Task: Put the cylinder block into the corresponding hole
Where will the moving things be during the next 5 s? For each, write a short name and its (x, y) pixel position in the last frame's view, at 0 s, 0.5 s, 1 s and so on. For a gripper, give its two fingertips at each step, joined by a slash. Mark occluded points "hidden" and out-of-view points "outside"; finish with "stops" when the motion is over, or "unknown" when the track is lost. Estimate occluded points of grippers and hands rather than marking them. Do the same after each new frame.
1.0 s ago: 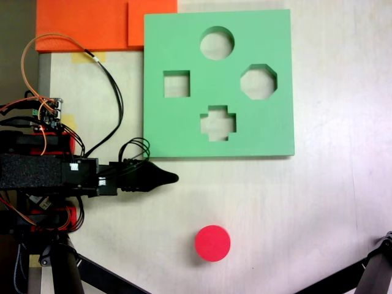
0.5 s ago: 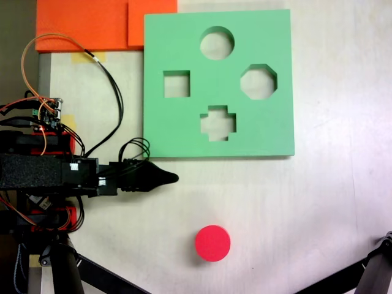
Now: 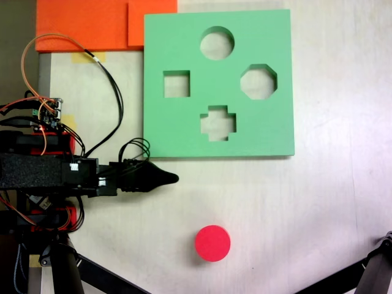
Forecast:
red cylinder block: (213, 243) (213, 243) (213, 243) (214, 243) (218, 242) (220, 241) (231, 204) (249, 98) (216, 21) (211, 37) (217, 36)
black robot gripper: (177, 178)/(178, 178) (182, 169)/(175, 210) (193, 189)/(163, 241) (216, 214)/(178, 261) (237, 228)/(212, 267) (239, 228)/(217, 266) (247, 186)/(235, 229) (254, 76)/(266, 121) (213, 3)/(239, 36) (207, 19)/(232, 52) (212, 18)/(237, 50)

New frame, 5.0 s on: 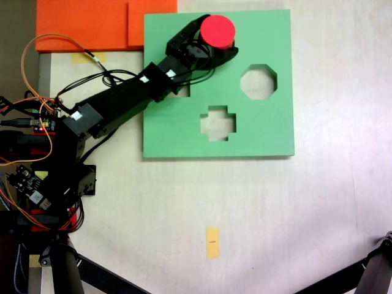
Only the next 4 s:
black robot gripper: (212, 18)/(237, 50) (215, 13)/(241, 45) (204, 28)/(230, 64) (192, 27)/(219, 67) (187, 79)/(205, 106) (182, 131)/(192, 145) (177, 183)/(178, 184) stops

